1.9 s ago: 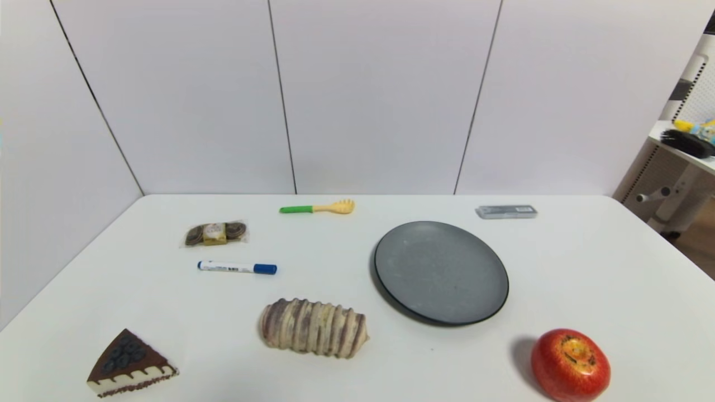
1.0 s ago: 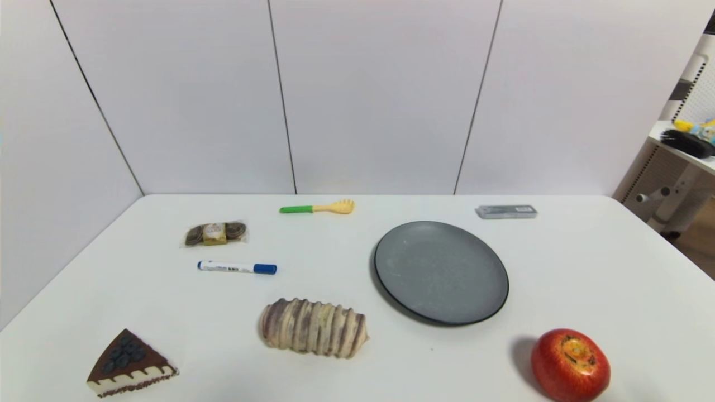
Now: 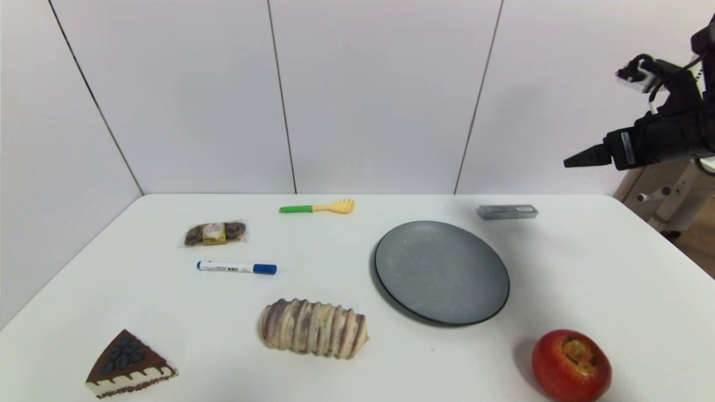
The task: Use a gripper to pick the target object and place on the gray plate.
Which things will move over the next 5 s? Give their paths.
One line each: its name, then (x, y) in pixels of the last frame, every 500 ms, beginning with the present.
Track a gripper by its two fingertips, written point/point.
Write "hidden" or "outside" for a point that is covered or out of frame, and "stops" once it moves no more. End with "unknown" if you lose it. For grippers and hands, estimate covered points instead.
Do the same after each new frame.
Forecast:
robot's right gripper: (566, 165)/(615, 153) (534, 187)/(559, 167) (513, 193)/(531, 173) (506, 210)/(513, 184) (512, 216)/(516, 188) (506, 210)/(515, 189) (501, 214)/(510, 194) (499, 213)/(509, 192) (499, 216)/(509, 195) stops

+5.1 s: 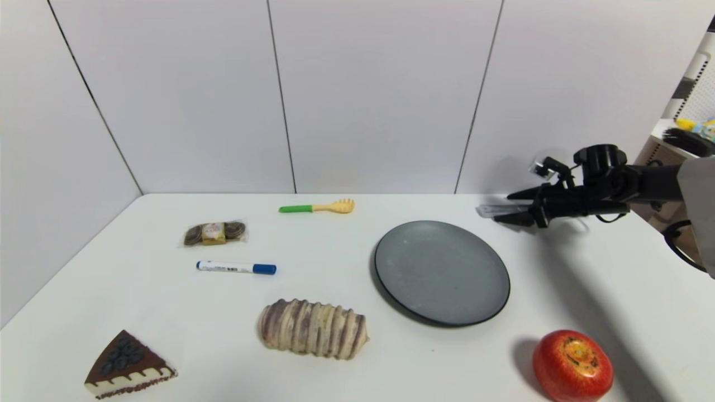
gray plastic case: (506, 211) (505, 211) (507, 207) (515, 201) (510, 201) (486, 212) (461, 234) (435, 265) stops
robot's right gripper: (497, 219)/(509, 199) (499, 219)/(509, 201) (503, 213)/(506, 207) (505, 212)/(508, 205) (517, 189)/(520, 183) (485, 205)/(487, 196) (450, 248)/(450, 235) (437, 276)/(436, 254) (446, 270)/(446, 236) (554, 197)/(563, 161) (672, 257)/outside

